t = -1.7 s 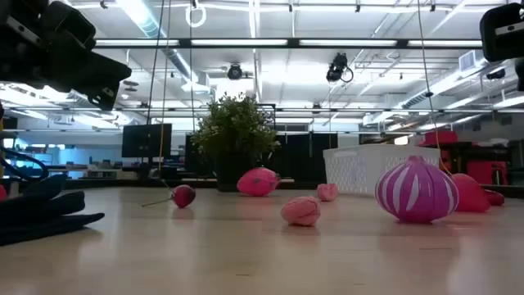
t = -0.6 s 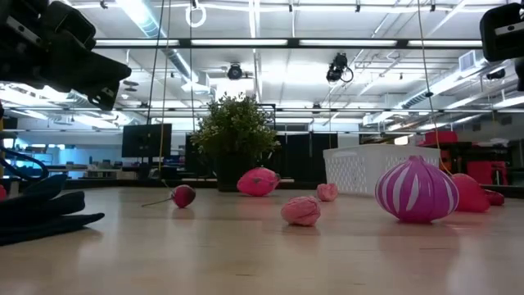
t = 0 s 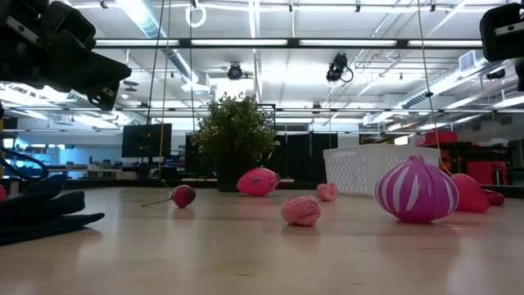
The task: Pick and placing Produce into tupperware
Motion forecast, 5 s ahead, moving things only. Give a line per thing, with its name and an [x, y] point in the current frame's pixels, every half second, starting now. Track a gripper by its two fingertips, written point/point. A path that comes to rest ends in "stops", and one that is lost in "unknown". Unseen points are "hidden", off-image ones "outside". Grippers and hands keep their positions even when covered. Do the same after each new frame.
robot's left gripper: [129, 72]/[126, 69] [129, 71]/[126, 68] [130, 66]/[128, 63] [112, 49]/[111, 46] [64, 78]/[61, 75] [126, 126]/[121, 124] [168, 158]/[158, 164] [170, 185]/[162, 192] [173, 185]/[166, 191] [169, 188]/[168, 190] [169, 189]/[169, 189]

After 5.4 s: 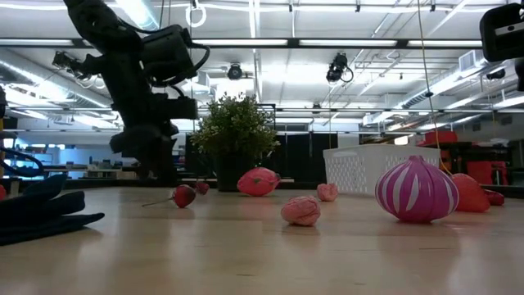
small red radish: [201, 188] [254, 146] [306, 103] [352, 77] [373, 117] [378, 136] [380, 142] hidden hidden hidden hidden
robot's left gripper: [177, 186]/[176, 186] [253, 111]/[253, 111] [294, 43]/[294, 43] [337, 96]/[337, 96] [355, 134]/[355, 134] [355, 146]/[355, 146] [355, 153]/[356, 153] [354, 155]/[356, 155] [359, 117]/[361, 117] [326, 8]/[328, 5] outside

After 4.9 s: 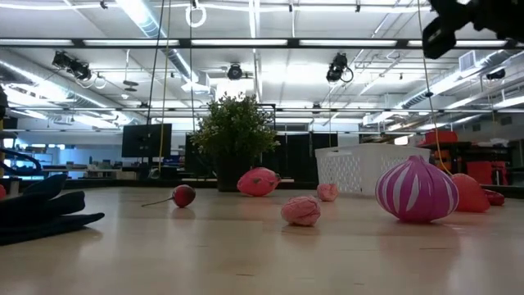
dark red radish: [492, 197] [492, 197] [492, 197] [492, 197] [492, 197] [492, 197] [492, 197] [492, 197] [490, 197] [488, 197] [457, 170]
robot's left gripper: outside [211, 9]/[208, 3] [180, 47]/[176, 43] [185, 52]/[184, 50] [187, 58]/[182, 51] stops
robot's right gripper: outside outside outside [409, 71]/[407, 83] [450, 121]/[440, 126] [478, 162]/[470, 161] [479, 191]/[469, 186] [466, 190]/[456, 185] [475, 203]/[464, 197] [463, 199]/[462, 199] [436, 179]/[436, 179]

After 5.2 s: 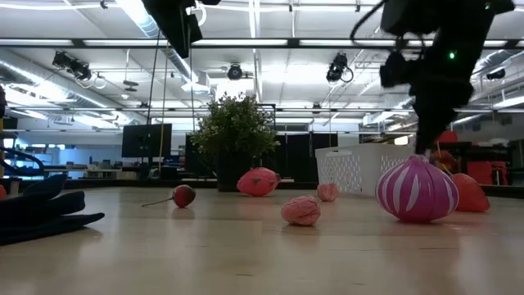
large red toy fruit: [467, 193] [467, 193] [467, 193] [467, 193] [467, 193] [467, 193] [467, 193] [467, 193] [467, 193] [435, 181] [404, 168]
robot's right gripper: [418, 150]/[418, 150] [365, 74]/[365, 74] [358, 133]/[358, 133] [365, 171]/[366, 171] [363, 174]/[365, 174] [349, 102]/[352, 104] [399, 35]/[397, 43] [453, 148]/[446, 151] [428, 175]/[422, 175] [423, 193]/[419, 191] [400, 179]/[400, 179]

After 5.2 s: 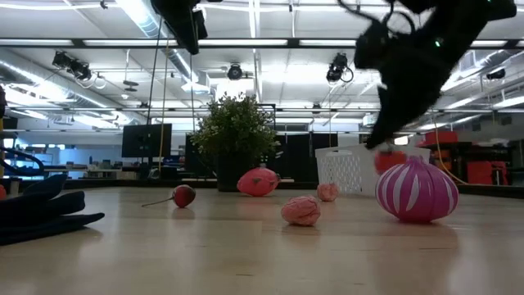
robot's left gripper: [197, 53]/[195, 49] [203, 51]/[201, 47] [205, 50]/[203, 46] [207, 49]/[205, 45] [208, 49]/[206, 45] [208, 50]/[206, 43] [240, 97]/[240, 91] [251, 117]/[254, 111] [265, 141]/[271, 137] [261, 173]/[266, 174] [259, 183]/[264, 185]
robot's right gripper: [368, 144]/[368, 144] [351, 89]/[351, 89] [352, 140]/[352, 140] [353, 175]/[353, 175] [345, 169]/[350, 168] [335, 101]/[340, 107] [350, 59]/[351, 68] [351, 59]/[351, 67] [347, 63]/[348, 69] stops

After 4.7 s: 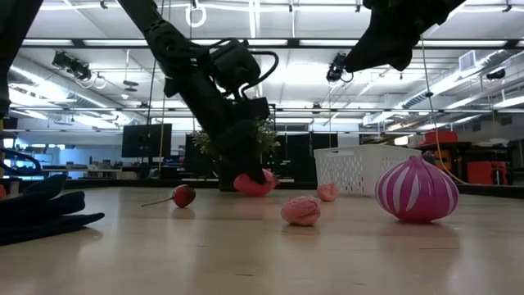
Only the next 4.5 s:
pink dragon fruit: [255, 182] [254, 182] [279, 157] [315, 96] [335, 73] [346, 90] [356, 125] [357, 145] hidden hidden
robot's left gripper: [260, 182]/[265, 184] [259, 183]/[265, 184] [284, 161]/[292, 159] [325, 86]/[336, 79] [319, 57]/[328, 46] [353, 89]/[363, 79] [357, 130]/[368, 123] [359, 147]/[369, 141] [354, 167]/[365, 163] [359, 160]/[370, 157]
robot's right gripper: [346, 65]/[347, 71] [346, 65]/[347, 70] [346, 65]/[347, 70] [351, 47]/[352, 55] [365, 25]/[366, 35] [381, 33]/[383, 40] [386, 40]/[388, 46] [383, 45]/[386, 51] [384, 54]/[387, 61] [390, 48]/[392, 56]

